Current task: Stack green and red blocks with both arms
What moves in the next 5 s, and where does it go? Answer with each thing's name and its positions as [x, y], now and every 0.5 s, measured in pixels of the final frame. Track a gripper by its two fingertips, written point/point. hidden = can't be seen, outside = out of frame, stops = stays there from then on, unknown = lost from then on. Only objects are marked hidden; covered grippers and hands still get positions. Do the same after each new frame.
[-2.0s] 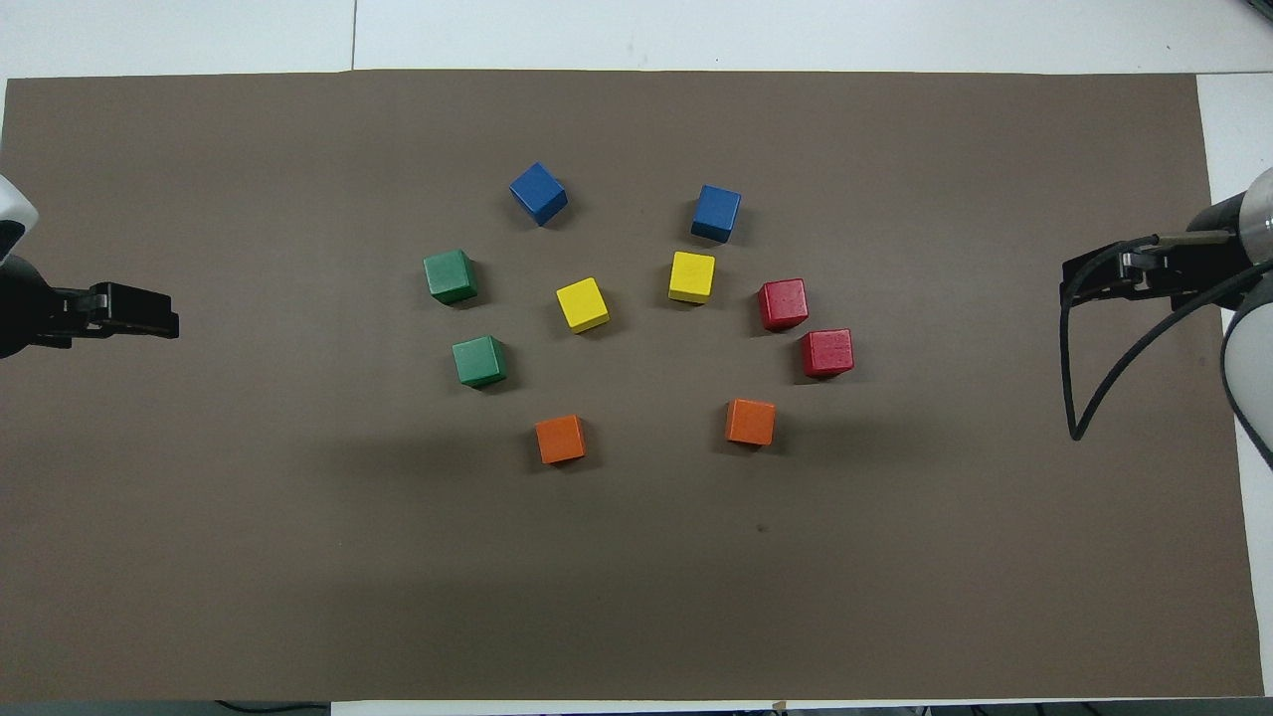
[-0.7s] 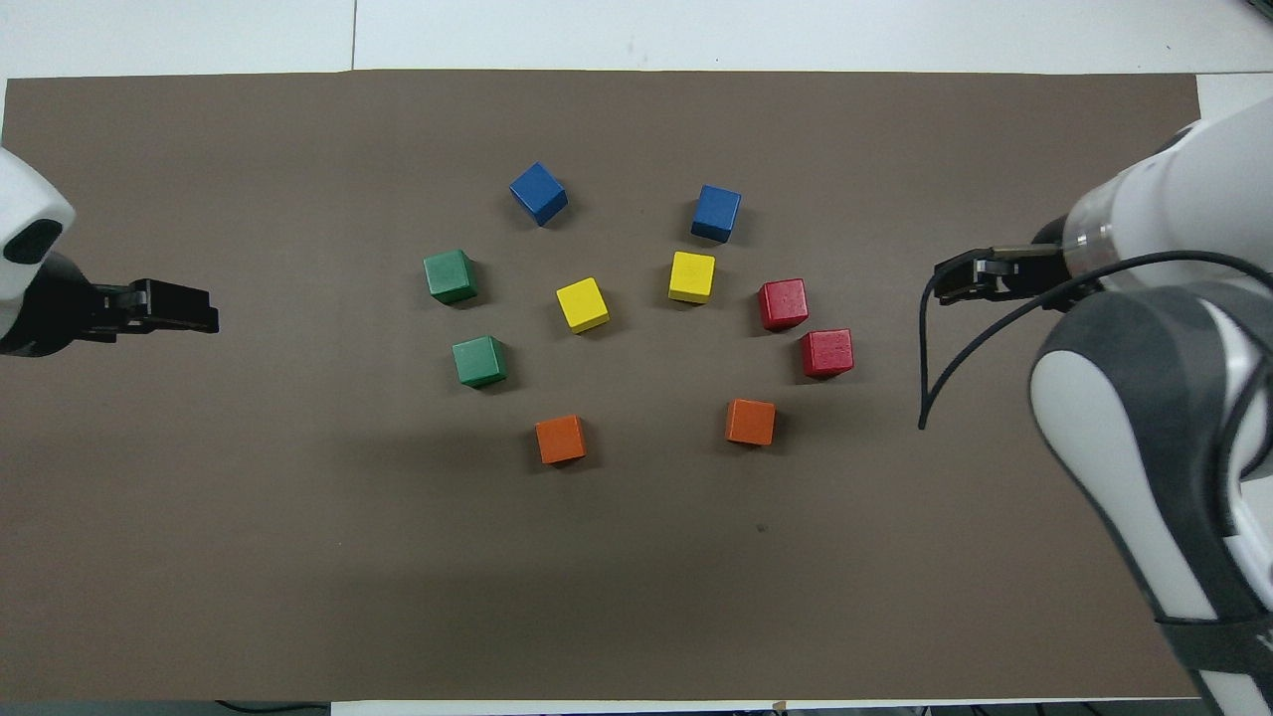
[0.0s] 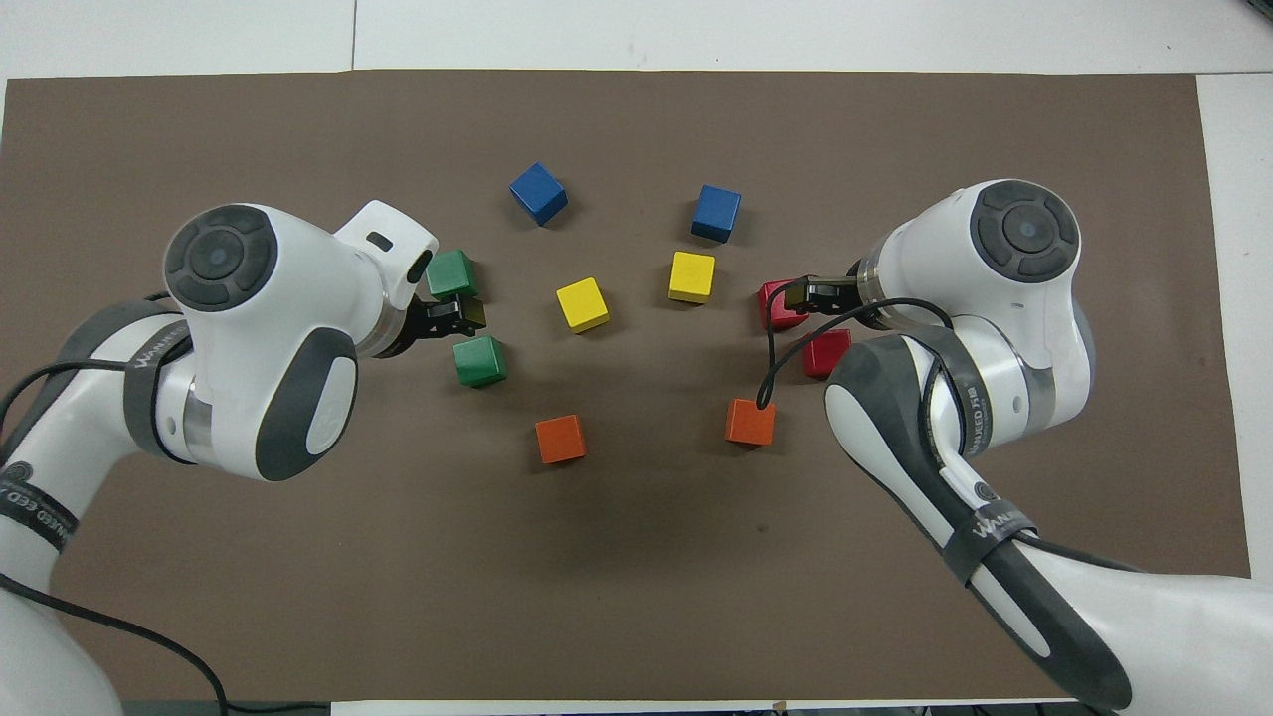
green block: [477, 360] [477, 360] [477, 360] [477, 360] [477, 360] [451, 350] [336, 325] [149, 346] [165, 349] stops
red block: [827, 352] [827, 352] [827, 352] [827, 352] [827, 351] [838, 342] [895, 312] [989, 286] [989, 296] stops
robot's left gripper: [462, 321]/[387, 338] [500, 337]/[430, 354] [510, 342]/[443, 361] [511, 345]/[447, 365] [498, 350]/[460, 359] [484, 333]/[446, 343] [297, 305]/[254, 312] [183, 340]/[140, 344] [192, 344]/[152, 346] [197, 343]/[155, 345] [203, 338]/[133, 340]
robot's right gripper: [887, 312]/[811, 306] [883, 330]/[810, 325] [882, 349]/[811, 345] [885, 357]/[814, 362] [881, 358]/[811, 364] [866, 359]/[822, 362] [987, 297]/[945, 301] [1023, 297]/[982, 300] [1025, 306]/[985, 309] [1041, 308]/[973, 313] [1030, 289]/[957, 291]

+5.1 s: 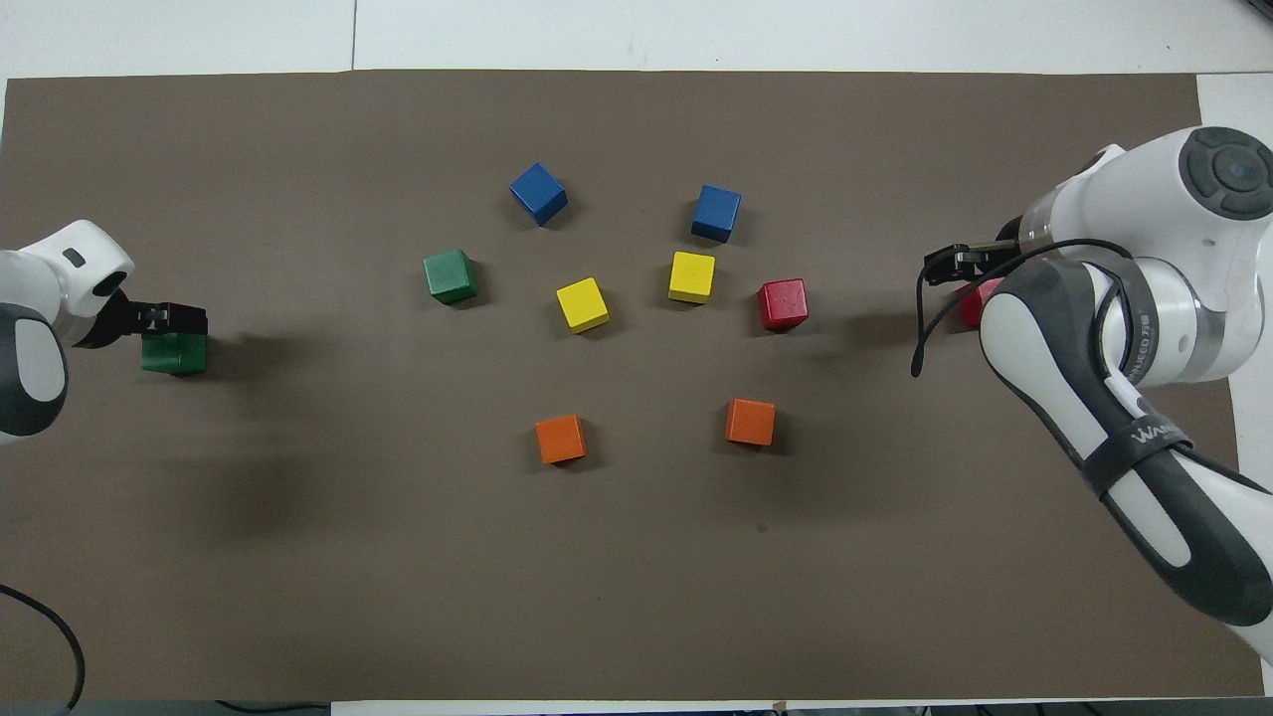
green block: [449, 276] [449, 276] [449, 276] [449, 276] [451, 277] [455, 278] [437, 270] [291, 272] [168, 302] [126, 333] [136, 339]
red block: [784, 302] [784, 302] [784, 302] [784, 302] [784, 302] [784, 302] [804, 288] [938, 224] [998, 225] [1006, 267] [1001, 275]
robot's left gripper: [198, 326]/[126, 328] [270, 242]/[193, 251] [429, 223]/[357, 239] [466, 239]/[399, 255] [468, 252]/[409, 267] [472, 259]/[434, 267] [453, 246]/[413, 255] [276, 244]/[231, 250] [165, 300]/[120, 300] [157, 322]/[113, 320] [152, 322]/[110, 323]
robot's right gripper: [1021, 276]/[945, 278] [899, 263]/[820, 263] [846, 276]/[772, 276] [828, 280]/[763, 274] [825, 291]/[756, 285] [819, 315]/[763, 314] [852, 293]/[812, 296] [1006, 226]/[960, 233] [1040, 262]/[997, 268] [1037, 290]/[995, 297] [1033, 291]/[991, 299]

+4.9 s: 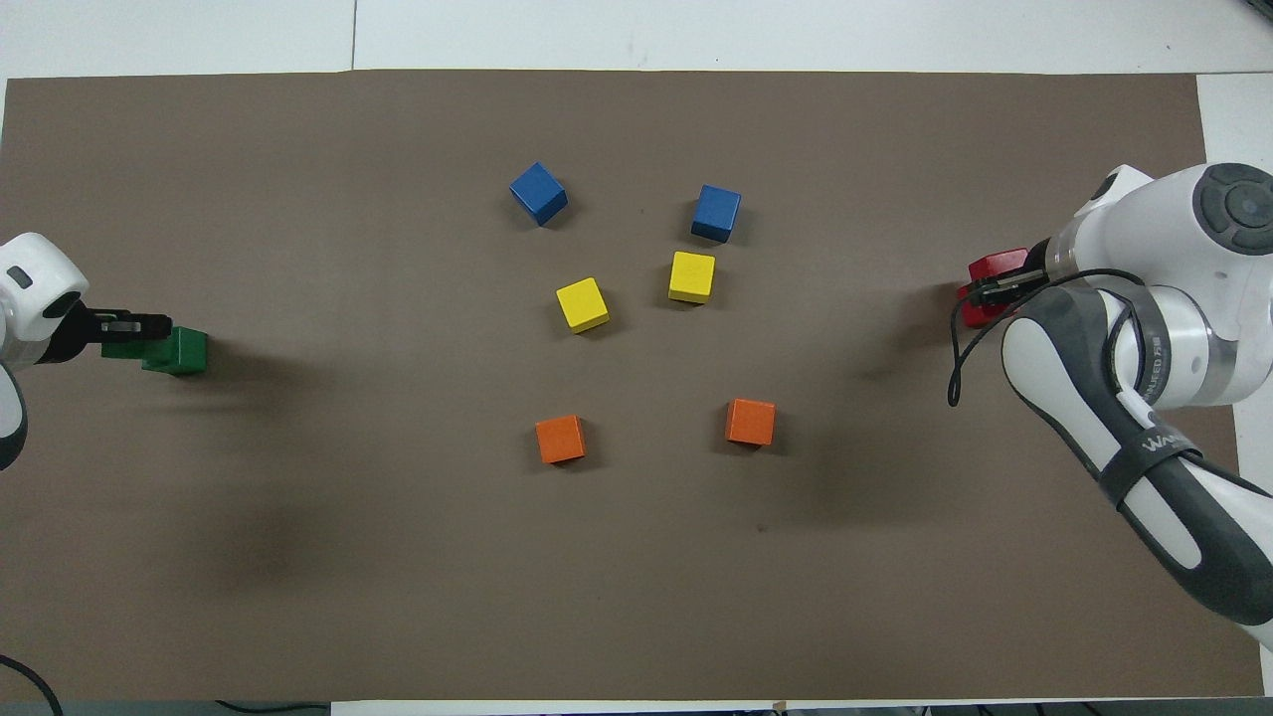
robot's left gripper: [155, 322]/[112, 323] [162, 330]/[120, 333] [163, 329]/[122, 332] [167, 328]/[116, 332] [171, 323]/[98, 329] [155, 283]/[77, 284] [95, 283]/[5, 287] [84, 308]/outside [80, 322]/outside [101, 311]/outside [102, 304]/outside
robot's right gripper: [1032, 291]/[990, 299] [1038, 296]/[996, 303] [1039, 301]/[997, 309] [1039, 304]/[997, 312] [1039, 304]/[997, 313] [1039, 303]/[996, 311] [1054, 301]/[985, 314] [1061, 274]/[985, 286] [1099, 263]/[1011, 272] [1167, 310]/[1065, 319] [1198, 292]/[1092, 299]

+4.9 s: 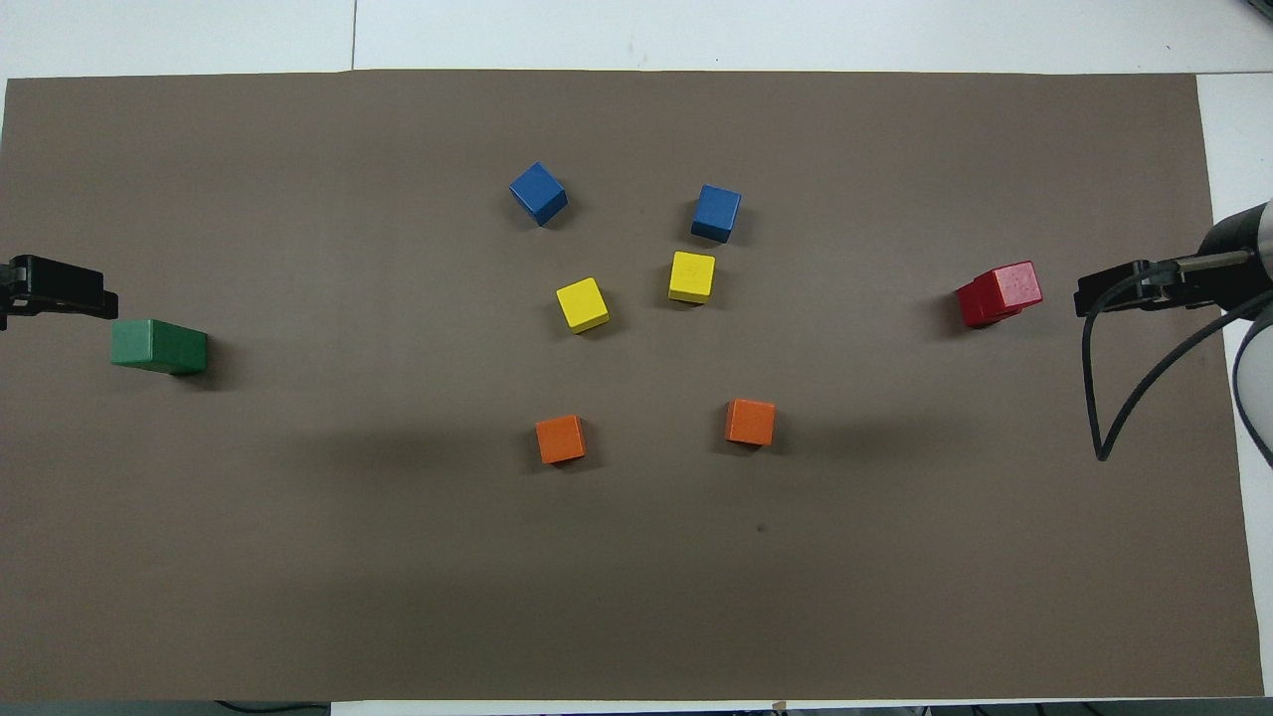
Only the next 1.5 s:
robot's right gripper: [1196, 294]/[1090, 302] [1202, 290]/[1096, 297] [1218, 279]/[1109, 286] [1228, 278]/[1120, 284]

